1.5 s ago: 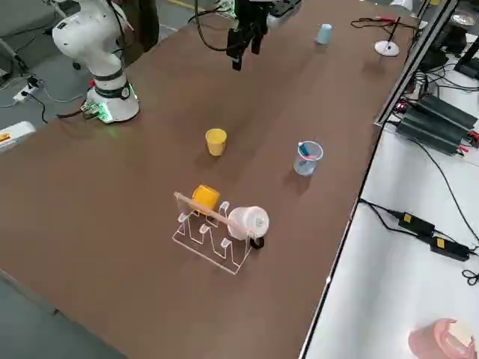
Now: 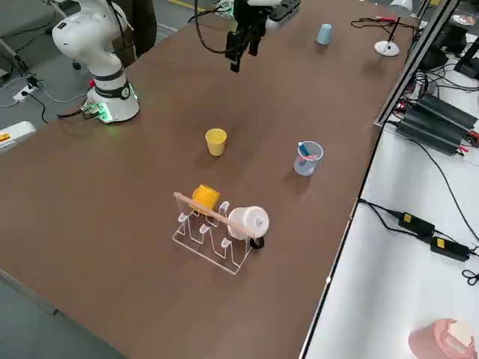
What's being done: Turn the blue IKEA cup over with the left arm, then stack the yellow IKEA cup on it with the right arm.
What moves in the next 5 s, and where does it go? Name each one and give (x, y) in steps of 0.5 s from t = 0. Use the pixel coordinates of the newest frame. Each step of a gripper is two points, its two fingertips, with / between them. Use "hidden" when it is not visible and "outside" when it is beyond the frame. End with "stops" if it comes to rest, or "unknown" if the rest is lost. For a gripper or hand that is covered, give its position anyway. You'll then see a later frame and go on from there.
light blue plastic cup: (324, 34) (324, 34) (324, 34) (324, 34) (324, 34) (324, 34) (324, 34) (325, 32) (332, 21) (339, 11) (343, 2)
robot's left gripper: outside outside (331, 3)/(343, 13) (326, 14)/(339, 21) (322, 22)/(335, 28) (320, 27)/(333, 34) (318, 32)/(331, 38) (318, 34)/(328, 39) (324, 31)/(334, 36) (335, 10)/(345, 15) outside/(350, 5)
robot's right gripper: (235, 70)/(252, 55) (235, 70)/(252, 55) (236, 70)/(252, 55) (235, 70)/(252, 55) (235, 70)/(252, 55) (229, 71)/(245, 56) (221, 97)/(236, 81) (213, 128)/(228, 112) (206, 147)/(220, 133) (207, 150)/(220, 136) (209, 150)/(221, 135)

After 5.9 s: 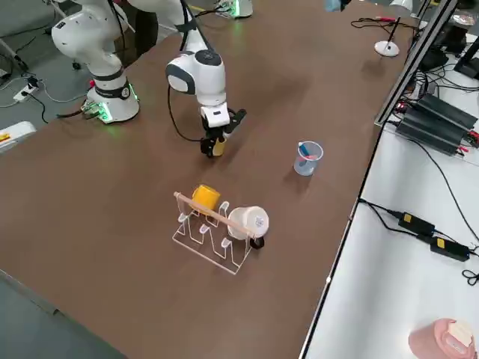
light blue plastic cup: (332, 2) (321, 18) (309, 35) (297, 51) (291, 57) (284, 64) (278, 70) (278, 72) hidden hidden (278, 73)
yellow plastic cup: (217, 144) (221, 144) (225, 144) (229, 144) (240, 135) (251, 125) (263, 115) (263, 114) (271, 101) (281, 85) (287, 76)
robot's left gripper: (330, 5)/(342, 10) (307, 30)/(315, 36) (303, 45)/(309, 52) (298, 51)/(303, 58) (286, 62)/(290, 68) (279, 67)/(283, 73) (279, 66)/(284, 73) (278, 65)/(284, 73) (281, 51)/(288, 57) (292, 37)/(301, 44) (314, 18)/(325, 22)
robot's right gripper: (211, 156)/(222, 143) (217, 153)/(218, 151) (218, 149)/(219, 148) (224, 146)/(225, 146) (247, 128)/(248, 128) (253, 123)/(254, 123) (256, 118)/(257, 117) (257, 117)/(257, 117) (265, 106)/(265, 105) (276, 89)/(276, 89) (283, 79)/(283, 79)

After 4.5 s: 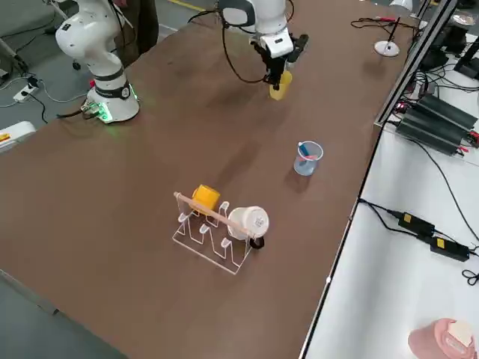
yellow plastic cup: (281, 85) (287, 76) (295, 68) (295, 63) (289, 59) (284, 56) (282, 57) (282, 61) (280, 64) (279, 67) hidden
robot's left gripper: (292, 37)/(301, 44) (314, 18)/(325, 22) outside outside outside outside outside outside stops
robot's right gripper: (276, 89)/(276, 89) (283, 79)/(283, 79) (291, 72)/(292, 71) (291, 60)/(291, 59) (285, 58)/(285, 58) (280, 57)/(281, 56) (280, 57)/(280, 57) (279, 62)/(279, 61) (277, 61)/(280, 59) (275, 62)/(283, 54) (288, 79)/(297, 67)

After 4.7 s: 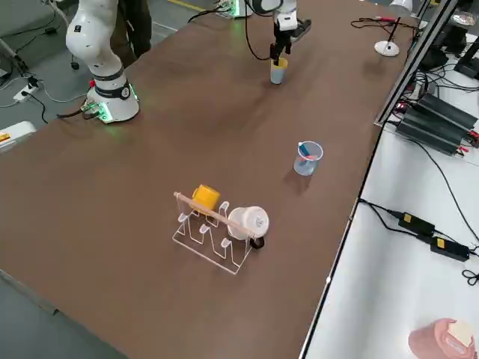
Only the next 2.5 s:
robot's right gripper: (277, 64)/(287, 54) (290, 92)/(298, 79) (281, 113)/(286, 98) (263, 106)/(273, 90) (244, 94)/(260, 78) (233, 74)/(253, 60)

